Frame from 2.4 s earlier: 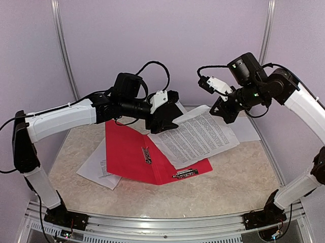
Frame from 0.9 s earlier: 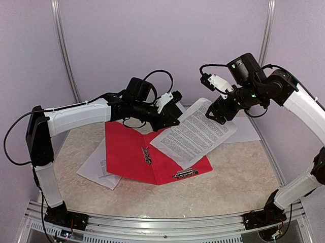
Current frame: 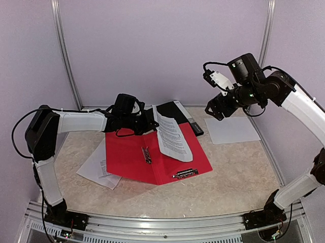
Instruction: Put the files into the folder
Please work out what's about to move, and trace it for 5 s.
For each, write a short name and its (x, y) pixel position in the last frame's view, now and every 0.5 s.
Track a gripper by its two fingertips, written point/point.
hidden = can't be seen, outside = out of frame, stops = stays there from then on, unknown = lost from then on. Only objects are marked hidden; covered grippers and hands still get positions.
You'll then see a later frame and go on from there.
printed text sheet: (172, 137) (175, 142) (177, 146) (178, 147) (178, 148) (179, 149) stops
left gripper: (159, 126)/(158, 124) (160, 135)/(159, 133) (160, 144)/(159, 142) (159, 148)/(158, 146) (160, 147)/(159, 145) (161, 147)/(161, 145) (161, 150)/(161, 148) (161, 151)/(161, 148) (162, 150)/(162, 148) (164, 148)/(164, 146) (167, 147)/(166, 144)
right gripper: (205, 110)/(211, 116) (204, 116)/(210, 121) (203, 120)/(209, 125) (202, 120)/(208, 126) (202, 122)/(208, 127) (202, 123)/(208, 128) (202, 124)/(208, 129) (202, 125)/(208, 130) (202, 126)/(208, 131) (192, 143)/(198, 148) (182, 163)/(187, 167)

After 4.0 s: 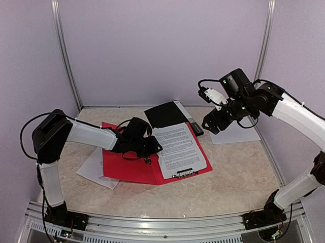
right gripper: (202, 126)/(208, 131) (192, 145)/(197, 149) (181, 164)/(186, 168) (175, 172)/(179, 177) (179, 166)/(182, 171) (183, 166)/(186, 172) (185, 166)/(188, 172) (187, 166)/(190, 172) (189, 166)/(192, 173) (192, 166)/(195, 172) (193, 165)/(195, 170)

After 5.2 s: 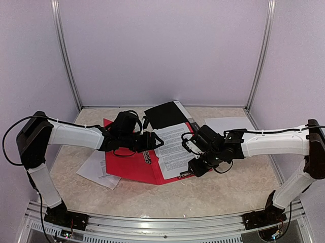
left gripper: (164, 144)/(163, 142) (164, 145)/(163, 142) (164, 145)/(164, 142) (165, 147)/(165, 144) (170, 157)/(169, 153) (179, 176)/(174, 164) (185, 178)/(182, 165) (186, 179)/(184, 168) (185, 180)/(182, 171) (185, 179)/(183, 171) (185, 177)/(184, 171)

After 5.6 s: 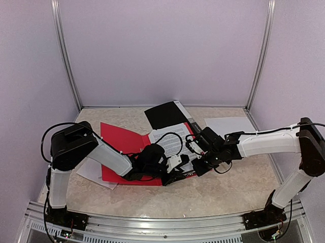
printed text sheet: (177, 151) (178, 150) (178, 150) (178, 150) (178, 150) (178, 150) (179, 151) (182, 154) (185, 158) (188, 162) (188, 162)
red folder with metal clips: (152, 154) (152, 153) (153, 153) (153, 153) (153, 153) (153, 153) (154, 153) (156, 155) (159, 158) (161, 161) (161, 164)
left gripper: (185, 177)/(184, 171) (185, 177)/(184, 171) (185, 176)/(183, 170) (185, 176)/(183, 170) (185, 176)/(183, 170) (185, 176)/(183, 170) (185, 177)/(184, 171) (183, 177)/(183, 171) (178, 164)/(178, 160) (172, 151)/(172, 149) (154, 164)/(154, 161)
right gripper: (191, 164)/(195, 172) (193, 164)/(196, 172) (193, 165)/(195, 172) (194, 165)/(195, 172) (194, 166)/(196, 172) (195, 166)/(196, 173) (195, 166)/(196, 171) (195, 158)/(197, 161) (197, 153)/(199, 156) (197, 148)/(199, 151) (166, 152)/(168, 155)

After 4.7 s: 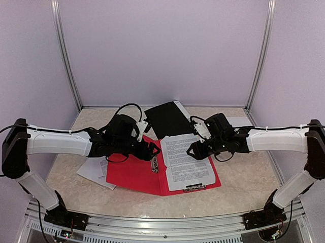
left gripper: (160, 151)/(160, 149) (151, 171)/(151, 168) (151, 176)/(151, 172) (151, 176)/(151, 172) (151, 176)/(151, 172) (151, 176)/(151, 172) (151, 176)/(151, 172) (153, 176)/(154, 170) (157, 178)/(161, 167) (155, 177)/(159, 165) (153, 177)/(157, 162)
right gripper: (186, 151)/(189, 154) (154, 152)/(156, 155) (150, 158)/(152, 160) (150, 157)/(152, 159) (151, 156)/(153, 159) (152, 156)/(154, 159) (152, 156)/(153, 158) (152, 156)/(154, 158) stops

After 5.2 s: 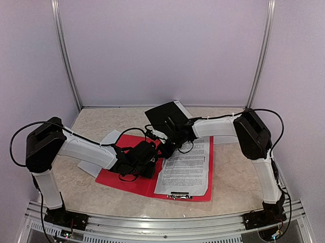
printed text sheet: (185, 165) (185, 164) (184, 164) (184, 164) (183, 166) (183, 166) (183, 166) (184, 168) (184, 172) stops
left gripper: (152, 177)/(156, 161) (151, 178)/(155, 160) (149, 179)/(153, 159) (148, 179)/(153, 160) (148, 179)/(152, 162) (147, 180)/(153, 163) (148, 181)/(154, 167) (151, 183)/(156, 171) (142, 183)/(148, 169) (137, 182)/(144, 168) (137, 182)/(143, 167)
right gripper: (154, 154)/(156, 157) (153, 154)/(155, 157) (152, 154)/(154, 156) (151, 154)/(153, 156) (151, 154)/(153, 156) (151, 154)/(153, 156) (151, 155)/(153, 157) (150, 152)/(152, 155) (149, 153)/(151, 155) (150, 164)/(152, 167) (149, 164)/(151, 167)

